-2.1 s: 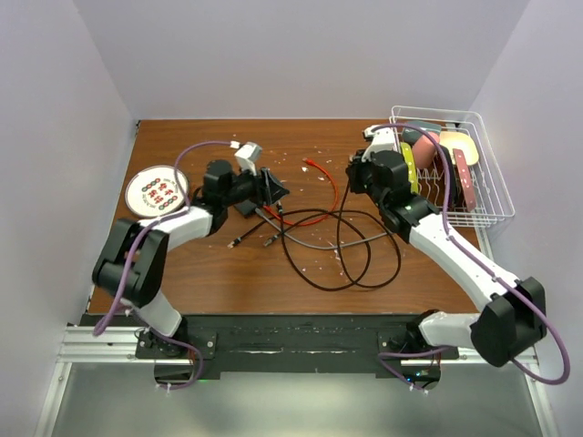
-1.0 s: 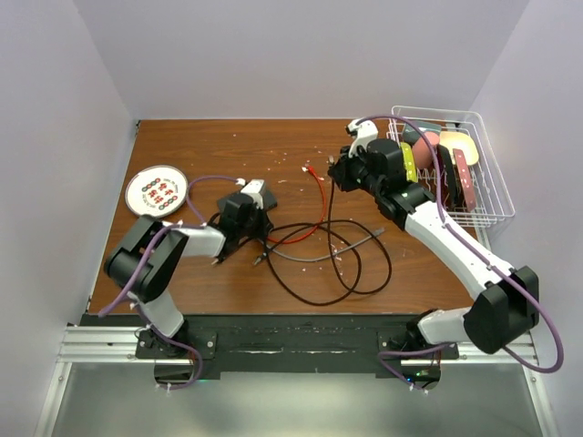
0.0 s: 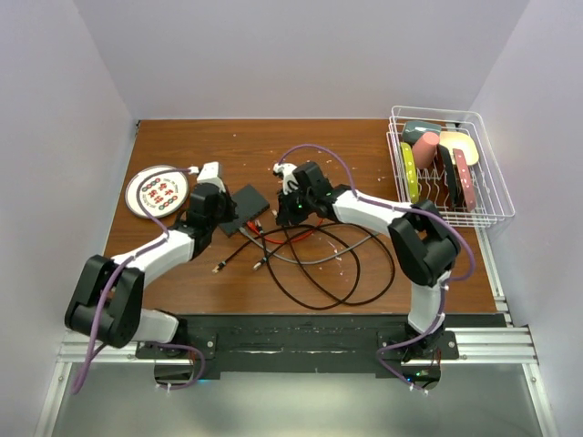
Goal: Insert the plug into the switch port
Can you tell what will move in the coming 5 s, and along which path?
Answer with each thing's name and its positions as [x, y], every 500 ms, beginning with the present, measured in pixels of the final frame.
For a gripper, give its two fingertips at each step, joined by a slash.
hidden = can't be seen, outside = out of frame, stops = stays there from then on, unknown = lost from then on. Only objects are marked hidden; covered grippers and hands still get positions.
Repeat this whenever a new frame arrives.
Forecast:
black ethernet cable: [326, 257] [325, 258] [321, 258] [317, 259] [317, 256] stops
robot's left gripper: [234, 204]/[234, 204] [216, 210]/[216, 210] [219, 206]/[219, 206] [219, 204]/[223, 203] [219, 190]/[235, 188] [227, 193]/[242, 192] stops
robot's right gripper: [279, 222]/[279, 222] [266, 227]/[267, 227] [255, 236]/[255, 236] [256, 241]/[256, 241] [267, 220]/[267, 220] [270, 227]/[271, 227] [268, 229]/[268, 228] [263, 226]/[263, 226] stops

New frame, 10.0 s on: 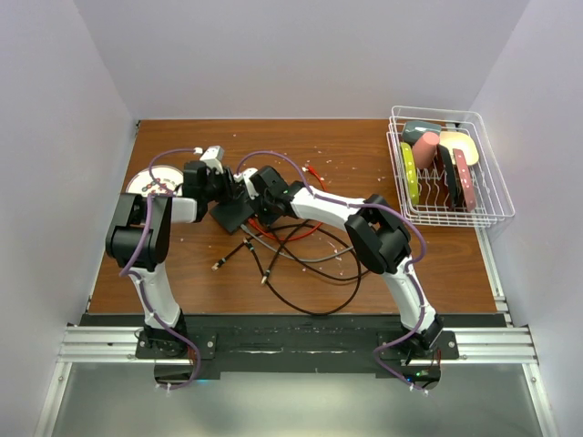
black ethernet cable: [316, 248] [315, 246] [316, 245] [318, 243] [320, 240] [320, 239] [320, 239] [320, 236] stops
black ethernet cable: [295, 265] [294, 264] [295, 265] [295, 266] [296, 267] [296, 267] [296, 267] [296, 259] [296, 249] stops
robot's left gripper: [237, 190]/[245, 190] [238, 189]/[245, 189] [237, 188]/[244, 188] [224, 204]/[244, 202] [205, 191]/[231, 188] [192, 186]/[220, 180] [191, 187]/[219, 180] [203, 186]/[228, 183] [231, 178]/[246, 190] [243, 182]/[253, 193] [250, 185]/[252, 187]
robot's right gripper: [261, 219]/[261, 219] [260, 216]/[260, 216] [259, 215]/[260, 215] [246, 207]/[259, 197] [245, 218]/[267, 199] [246, 255]/[261, 240] [253, 261]/[258, 255] [256, 248]/[256, 248] [262, 205]/[262, 205] [254, 202]/[254, 202] [240, 209]/[250, 200]

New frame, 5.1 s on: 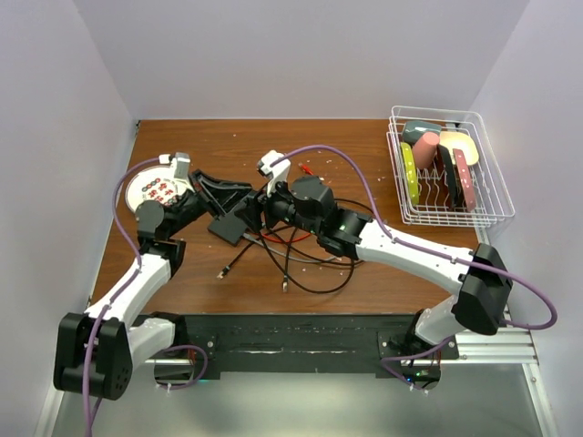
black ethernet cable: [320, 234] [320, 234] [312, 217] [303, 193] stops
black ethernet cable: [294, 248] [290, 237] [288, 199] [299, 184] [291, 238] [291, 261] [294, 260] [295, 260] [304, 257] [311, 256] [319, 258]
red ethernet cable: [300, 212] [299, 212] [298, 209] [291, 197] stops
grey ethernet cable: [312, 251] [312, 251] [314, 228] [302, 208] stops
robot's left gripper: [250, 185]/[251, 187] [243, 157]/[245, 159] [227, 143]/[228, 147] [218, 155]/[218, 160] [231, 162]/[232, 166] [252, 178]/[253, 179] [253, 175]/[254, 177] [252, 172]/[254, 176] [236, 168]/[250, 179] [241, 168]/[251, 182] [249, 181]/[253, 201]
robot's right gripper: [236, 212]/[250, 199] [244, 207]/[265, 196] [300, 161]/[326, 157] [378, 93]/[405, 99] [341, 80]/[377, 73] [276, 171]/[291, 153] [247, 203]/[253, 187] [243, 195]/[243, 195] [257, 196]/[257, 196] [262, 205]/[262, 205] [265, 217]/[265, 217]

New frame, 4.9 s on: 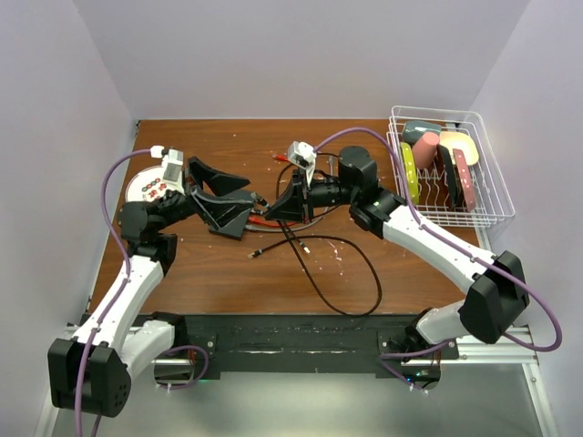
black ethernet cable: [319, 258] [320, 259] [321, 258] [321, 254] [320, 253] [319, 250] [331, 255] [330, 260] [325, 262] [325, 255] [320, 239]
robot's left gripper: [248, 180]/[253, 201] [259, 188]/[261, 202] [263, 189]/[263, 190] [257, 179]/[258, 180] [256, 177]/[256, 177] [232, 166]/[253, 184] [242, 181]/[256, 216] [257, 199]/[262, 234] [262, 213]/[263, 228] [262, 211]/[262, 213] [250, 176]/[251, 177]
robot's right gripper: [266, 215]/[266, 215] [264, 219]/[264, 219] [263, 215]/[268, 197] [256, 201]/[266, 181] [253, 192]/[253, 192] [274, 180]/[274, 180] [278, 215]/[278, 215] [268, 231]/[268, 231] [259, 231]/[259, 231] [256, 226]/[252, 205] [262, 190]/[278, 159]

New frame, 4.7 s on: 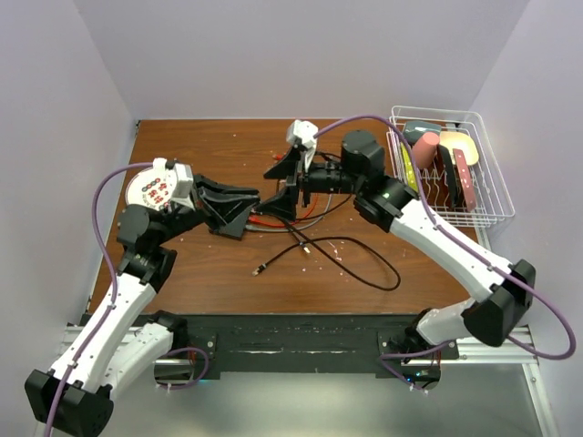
black network switch: [233, 213] [233, 213] [233, 213] [233, 213] [233, 213] [233, 213] [233, 213] [233, 213] [232, 213] [225, 223] [218, 232]
black ethernet cable: [305, 196] [305, 196] [305, 196] [305, 196] [305, 196] [305, 196] [305, 196] [305, 196] [305, 197] [303, 216] [301, 233]
black ethernet cable: [324, 251] [316, 229] [307, 223] [303, 224] [310, 229] [316, 235] [322, 237] [328, 238] [328, 239] [326, 244] [324, 250]
red ethernet cable: [291, 197] [291, 197] [291, 197] [291, 197] [291, 197] [291, 197] [291, 197] [291, 197] [290, 197] [284, 210] [280, 223]
grey ethernet cable: [302, 208] [302, 208] [302, 208] [302, 208] [302, 208] [302, 208] [302, 208] [302, 208] [301, 208] [295, 219] [289, 231]
robot's left gripper: [258, 191]/[258, 193] [245, 173]/[246, 173] [248, 174]/[249, 174] [249, 175]/[250, 175] [250, 174]/[251, 174] [242, 171]/[258, 174] [223, 174]/[249, 174] [210, 192]/[235, 186] [209, 194]/[234, 187] [203, 197]/[228, 190] [202, 201]/[226, 194]
robot's right gripper: [257, 206]/[264, 176] [252, 192]/[269, 164] [248, 194]/[267, 167] [248, 193]/[263, 172] [251, 187]/[251, 187] [256, 187]/[256, 186] [265, 191]/[265, 191] [267, 196]/[268, 196] [270, 206]/[270, 206] [261, 222]/[261, 221] [260, 238]/[261, 238]

